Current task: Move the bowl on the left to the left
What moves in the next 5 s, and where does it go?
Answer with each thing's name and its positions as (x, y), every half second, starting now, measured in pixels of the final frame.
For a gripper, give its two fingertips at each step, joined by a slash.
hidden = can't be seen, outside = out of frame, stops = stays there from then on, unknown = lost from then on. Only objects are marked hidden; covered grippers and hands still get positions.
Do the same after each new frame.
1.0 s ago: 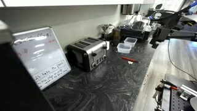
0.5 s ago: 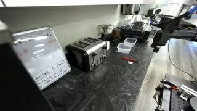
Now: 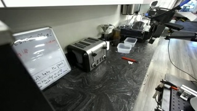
gripper: (147, 39)/(150, 43) (135, 32)/(137, 38) (129, 36)/(130, 41) (127, 40)/(128, 44) (127, 44)/(127, 48) (125, 47)/(126, 51) (125, 49)/(125, 53) (126, 51)/(126, 53) (125, 50)/(125, 50) (126, 49)/(126, 50) (130, 50)/(130, 51)

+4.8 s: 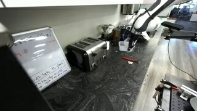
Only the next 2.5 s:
clear plastic container: (126, 46) (126, 49) (124, 55) (123, 62) (121, 67) (121, 70)
gripper: (128, 50)/(128, 50) (132, 52)/(132, 53) (131, 58)/(132, 59) (130, 64)/(132, 65) (131, 70)/(132, 71) (127, 69)/(132, 71)

